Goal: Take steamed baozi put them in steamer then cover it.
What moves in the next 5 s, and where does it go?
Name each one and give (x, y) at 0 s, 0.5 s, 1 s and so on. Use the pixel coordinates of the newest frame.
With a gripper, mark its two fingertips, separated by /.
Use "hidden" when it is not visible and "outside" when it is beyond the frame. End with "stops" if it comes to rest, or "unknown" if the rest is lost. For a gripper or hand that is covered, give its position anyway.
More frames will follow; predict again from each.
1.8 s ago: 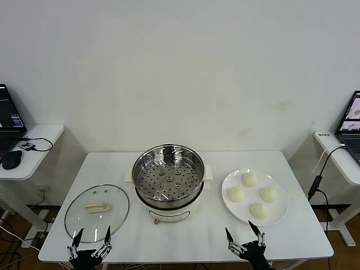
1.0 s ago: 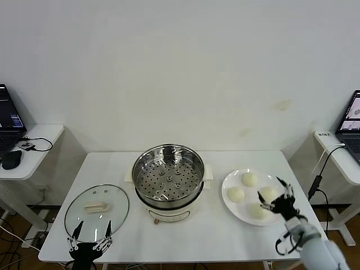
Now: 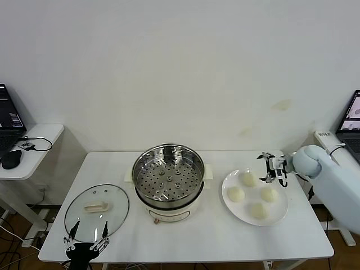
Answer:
white baozi: (250, 179) (250, 179) (250, 179) (249, 178) (250, 173) (227, 147) (195, 142) (169, 153) (164, 158) stops
robot's left gripper: (78, 215)/(105, 215) (75, 214)/(103, 214) (75, 213)/(103, 214) (75, 212)/(103, 213) (75, 211)/(103, 211) (76, 206)/(104, 207) (71, 204)/(99, 204) (70, 203)/(99, 203) (70, 203)/(99, 203) (68, 200)/(98, 200) (65, 195)/(94, 195)
robot's right gripper: (254, 157)/(258, 176) (251, 164)/(257, 182) (247, 165)/(252, 182) (245, 167)/(249, 180) (244, 153)/(247, 166) (217, 124)/(222, 139) (171, 134)/(180, 148) (155, 146)/(167, 155) (154, 151)/(168, 158) (154, 143)/(172, 152) (196, 131)/(210, 148)

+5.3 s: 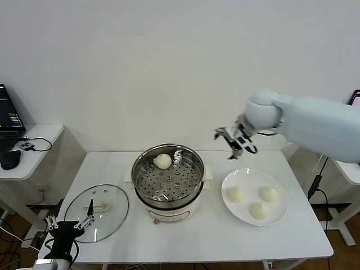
white baozi: (236, 194) (236, 194) (236, 194) (236, 194) (236, 192) (239, 183) (224, 163) (195, 148) (162, 160) (148, 173) (145, 177)
robot's left gripper: (61, 192)/(91, 192) (57, 193)/(87, 193) (54, 195)/(84, 195) (54, 195)/(84, 194) (54, 195)/(84, 194) (54, 192)/(84, 192) (55, 187)/(86, 187) (51, 187)/(82, 186) stops
robot's right gripper: (225, 142)/(236, 163) (240, 163)/(248, 184) (235, 175)/(242, 195) (232, 181)/(238, 199) (231, 182)/(235, 196) (236, 170)/(239, 184) (221, 138)/(225, 154) (179, 137)/(181, 154) (154, 154)/(155, 170) (143, 162)/(144, 179) (149, 153)/(152, 174)

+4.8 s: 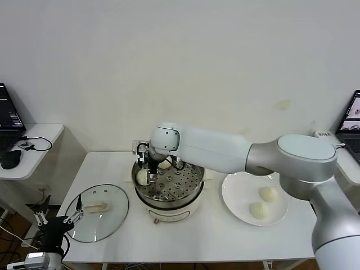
white baozi: (259, 210) (259, 210) (259, 210) (259, 210) (259, 210) (259, 210) (260, 210) (261, 206) (255, 188) (221, 175) (187, 162)
robot's right gripper: (144, 158)/(144, 179) (175, 143)/(181, 164) (232, 153)/(241, 174) (254, 179)/(264, 200) (258, 192)/(267, 213) (259, 197)/(266, 218) (257, 199)/(263, 216) (258, 196)/(263, 211) (255, 170)/(259, 184) (225, 137)/(229, 152) (180, 145)/(186, 160)

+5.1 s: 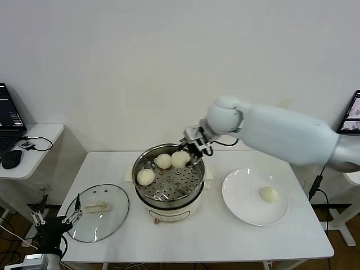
white baozi: (181, 159) (171, 177) (166, 188) (166, 191) stops
white baozi: (269, 194) (269, 194) (269, 194) (269, 194) (269, 194) (269, 194) (269, 194) (269, 194) (269, 194) (269, 192) (266, 178)
robot's right gripper: (173, 150)/(180, 164) (159, 171)/(170, 182) (157, 181)/(170, 190) (157, 172)/(176, 185) (186, 146)/(200, 165) (238, 155)/(247, 176) (268, 171)/(275, 192) (273, 179)/(278, 199) (267, 180)/(271, 198) (267, 183)/(270, 196) (266, 167)/(269, 180)

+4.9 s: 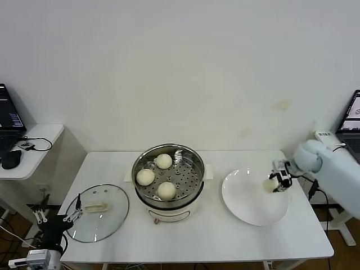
white baozi: (271, 184) (244, 154) (199, 154) (190, 164) (183, 173) stops
robot's left gripper: (48, 187)/(79, 186) (50, 184)/(81, 184) (50, 183)/(80, 182) (48, 183)/(79, 182) (48, 183)/(79, 182) (50, 182)/(81, 182) (50, 184)/(81, 183) (48, 182)/(75, 188) (71, 191)/(83, 204) (82, 194)/(90, 207) (87, 184)/(93, 197)
robot's right gripper: (268, 173)/(272, 186) (238, 143)/(242, 156) (196, 143)/(198, 158) (182, 158)/(184, 171) (181, 155)/(182, 174) (182, 135)/(178, 157) (201, 122)/(185, 140) (271, 159)/(247, 164) (316, 196)/(288, 195) (317, 209)/(289, 206) (314, 215)/(286, 212)

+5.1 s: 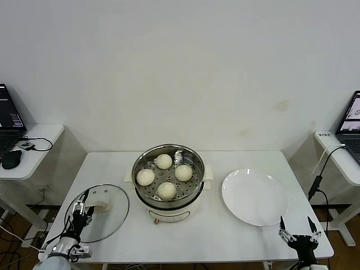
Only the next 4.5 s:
glass lid with cream handle: (97, 213) (96, 212) (95, 210) (83, 201) (77, 180) (100, 170) (131, 164) (152, 165) (167, 170) (169, 173)
robot's left gripper: (88, 182)/(94, 195) (90, 178)/(96, 190) (93, 181)/(95, 186) (84, 177)/(85, 178) (70, 150)/(71, 151) (101, 139)/(102, 141) (131, 134)/(131, 136) (151, 135)/(152, 136) (165, 139)/(165, 140) (170, 141)/(170, 143)
robot's right gripper: (315, 216)/(287, 213) (313, 217)/(286, 214) (313, 217)/(285, 215) (308, 216)/(281, 215) (302, 216)/(275, 215) (294, 212)/(268, 213) (289, 211)/(264, 212) (288, 212)/(263, 214) (286, 214)/(262, 216) (284, 215)/(260, 217)

